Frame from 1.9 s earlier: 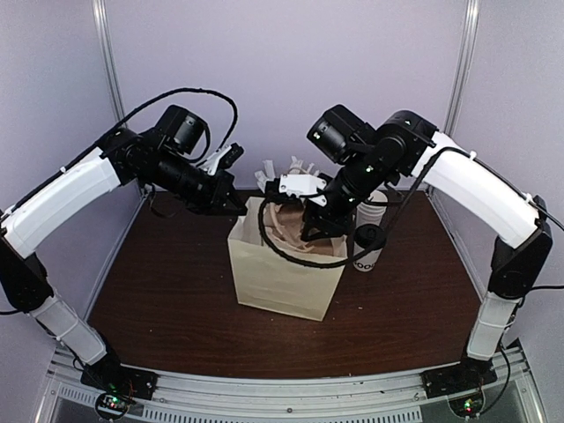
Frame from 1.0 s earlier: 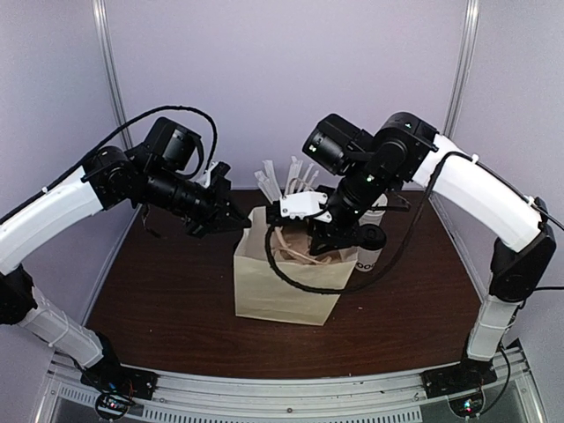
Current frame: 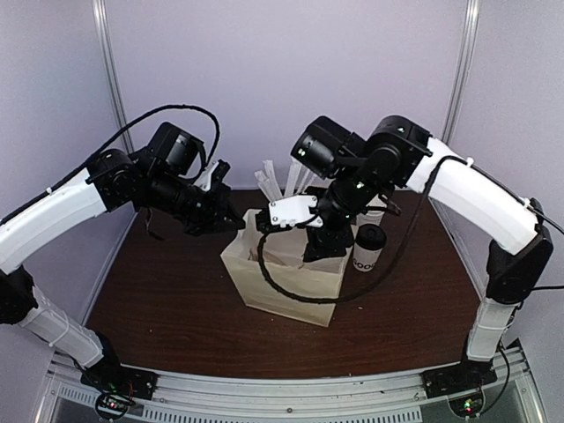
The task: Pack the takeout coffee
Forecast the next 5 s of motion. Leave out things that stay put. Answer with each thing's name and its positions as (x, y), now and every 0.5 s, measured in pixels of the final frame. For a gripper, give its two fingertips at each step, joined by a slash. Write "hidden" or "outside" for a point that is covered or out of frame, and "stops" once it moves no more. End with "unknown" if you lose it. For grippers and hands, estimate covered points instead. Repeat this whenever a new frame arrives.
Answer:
cream paper bag: (286, 268) (299, 266) (297, 261) (297, 258) (297, 258) (297, 258) (297, 258) (297, 258) (298, 252) (300, 228) (296, 218)
robot's left gripper: (243, 225)/(243, 225) (244, 232)/(244, 232) (239, 225)/(250, 220) (247, 185)/(269, 194) (272, 198)/(285, 208) (281, 194)/(286, 198) (300, 179)/(300, 179) (301, 179)/(301, 179) (298, 176)/(299, 176) (288, 126)/(288, 126) (285, 111)/(285, 111)
robot's right gripper: (307, 259)/(302, 227) (329, 251)/(315, 213) (334, 256)/(313, 218) (330, 266)/(315, 229) (323, 260)/(315, 224) (332, 247)/(324, 212) (308, 226)/(309, 212) (335, 217)/(330, 179) (308, 216)/(308, 216) (314, 149)/(314, 149) (311, 149)/(311, 149)

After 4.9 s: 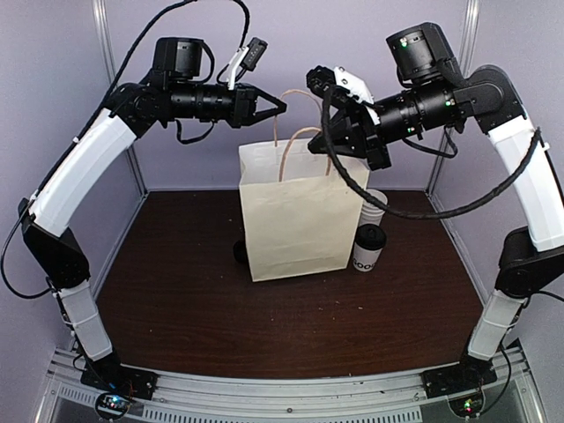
cream paper bag: (301, 209) (275, 254) (260, 276) (260, 276) (265, 252) (274, 215) (295, 236) (292, 236) (293, 238) (293, 236) (299, 219)
robot's left gripper: (285, 109)/(285, 109) (260, 160)/(282, 172) (236, 154)/(252, 174) (252, 216)/(259, 229) (263, 203)/(263, 203) (262, 136)/(262, 136) (266, 161)/(267, 164) (244, 167)/(263, 187) (237, 155)/(262, 166) (284, 165)/(285, 165) (278, 119)/(278, 119)
robot's right gripper: (311, 148)/(311, 148) (316, 225)/(307, 181) (326, 249)/(312, 205) (285, 281)/(279, 256) (281, 243)/(281, 243) (297, 186)/(297, 186) (302, 197)/(299, 177) (335, 220)/(327, 174) (340, 195)/(343, 158) (330, 172)/(331, 170) (330, 111)/(330, 111)

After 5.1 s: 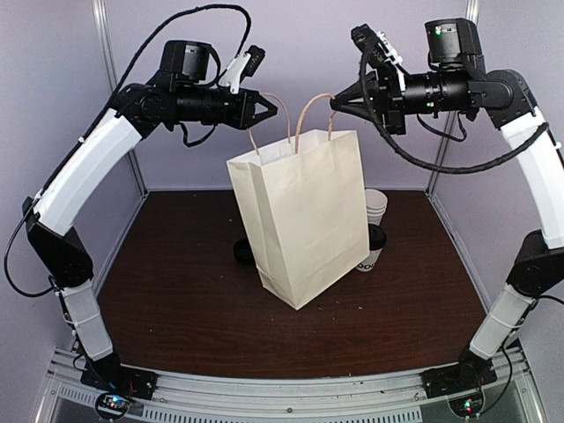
cream paper bag: (300, 216) (278, 208) (274, 239) (272, 252) (272, 251) (281, 255) (306, 272) (314, 302) (303, 268) (293, 220) (303, 242)
brown cardboard cup carrier: hidden hidden hidden hidden hidden hidden (295, 278) (302, 288) (299, 292) hidden hidden
robot's left gripper: (276, 112)/(276, 112) (270, 99)/(270, 99) (237, 128)/(267, 139) (237, 159)/(261, 172) (245, 199)/(257, 206) (255, 204)/(255, 204) (291, 246)/(291, 246) (302, 283)/(302, 283) (280, 236)/(280, 236) (267, 170)/(267, 170) (274, 188)/(274, 188)
robot's right gripper: (331, 105)/(332, 104) (323, 114)/(323, 112) (339, 181)/(329, 141) (336, 217)/(325, 180) (326, 224)/(318, 191) (337, 226)/(331, 191) (394, 242)/(392, 207) (409, 253)/(411, 221) (405, 241)/(406, 210) (403, 236)/(403, 206) (402, 232)/(403, 203)

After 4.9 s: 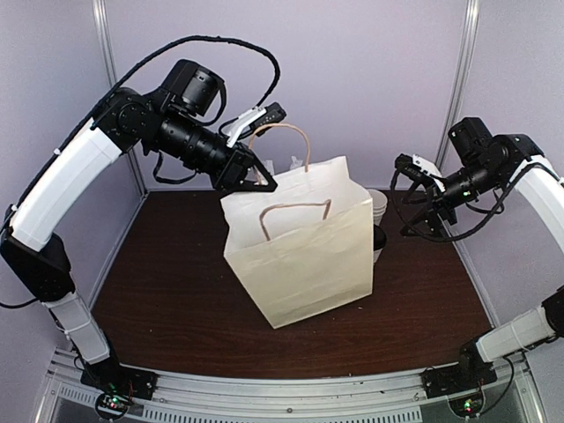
cream paper bag: (302, 241) (304, 245) (308, 264) (310, 277) (310, 277) (311, 263) (310, 254) (309, 259) stops
robot's left gripper: (274, 187)/(274, 187) (275, 190)/(275, 190) (265, 195)/(280, 197) (240, 174)/(261, 177) (269, 198)/(283, 207) (302, 181)/(302, 181) (291, 120)/(291, 120) (264, 139)/(291, 153) (255, 167)/(275, 182) (244, 187)/(264, 202) (243, 187)/(264, 202)
robot's right gripper: (402, 232)/(403, 203) (401, 232)/(402, 203) (402, 233)/(402, 204) (390, 241)/(384, 211) (348, 253)/(333, 219) (332, 207)/(332, 207) (330, 138)/(330, 138) (334, 189)/(326, 144) (384, 185)/(393, 163) (383, 222)/(396, 207) (371, 240)/(383, 223)

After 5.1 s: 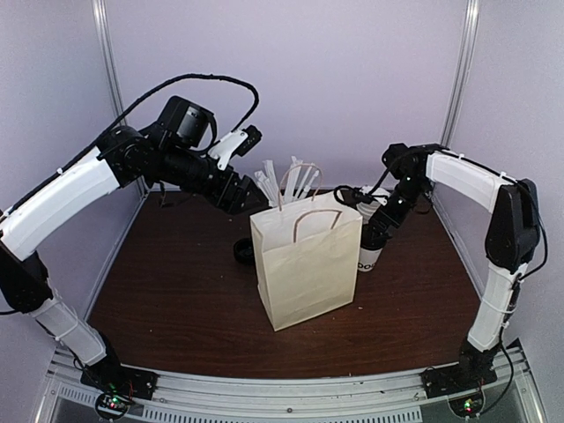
cream paper bag: (306, 259) (305, 258) (305, 258) (304, 257) (307, 261) (308, 261) (308, 261) (314, 262) (318, 266) (317, 275) (325, 284)
brown cardboard cup carrier: hidden hidden hidden hidden hidden hidden hidden hidden (312, 284) (313, 289) (316, 297)
white coffee cup with black lid: (368, 248) (368, 248) (369, 248) (375, 241) (403, 196) (390, 166) (366, 178) (347, 217) (336, 252) (342, 262) (349, 277)
robot's left gripper: (243, 188)/(264, 202) (244, 190)/(265, 204) (245, 191)/(266, 205) (245, 191)/(266, 205) (271, 196)/(290, 209) (293, 203)/(301, 208) (290, 214)/(292, 215) (301, 218)/(301, 219) (308, 224)/(308, 225) (312, 238)/(312, 239) (316, 247)/(316, 247)
robot's right gripper: (370, 242)/(382, 225) (365, 241)/(377, 225) (365, 242)/(377, 227) (370, 240)/(380, 226) (406, 192)/(417, 175) (410, 163)/(414, 144) (398, 175)/(392, 153) (368, 205)/(360, 176) (353, 263)/(340, 228) (357, 269)/(343, 235) (360, 295)/(343, 263)

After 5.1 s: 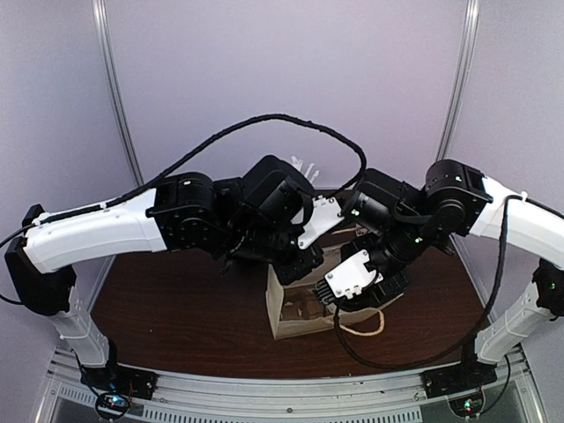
cream paper bag: (328, 286) (342, 292) (351, 298) (354, 303) (355, 305) (355, 305) (357, 308) (354, 305) (348, 300) (346, 294) (345, 293)
brown cardboard cup carrier: (316, 300) (332, 300) (336, 304) (339, 305) (341, 303) (341, 303) (344, 304) (343, 300) (342, 293) (339, 290) (339, 288)
white coffee cup with black lid: (351, 282) (359, 291) (359, 290) (360, 292) (360, 293) (360, 293) (363, 298) (364, 295) (364, 289) (358, 284) (356, 282)
robot's left gripper: (320, 252)/(320, 253) (334, 260)/(334, 260) (337, 266)/(337, 266) (343, 274)/(343, 274) (344, 279)/(344, 280) (344, 280)/(344, 280) (343, 262)/(355, 292) (324, 226)/(343, 269) (294, 210)/(315, 237) (262, 223)/(286, 233) (285, 259)/(303, 265)
robot's right gripper: (362, 302)/(345, 271) (378, 310)/(361, 279) (375, 310)/(361, 280) (374, 311)/(360, 282) (372, 311)/(359, 283) (372, 309)/(358, 282) (376, 312)/(361, 285) (381, 312)/(366, 286) (377, 304)/(364, 277) (370, 299)/(358, 271) (366, 297)/(354, 269)

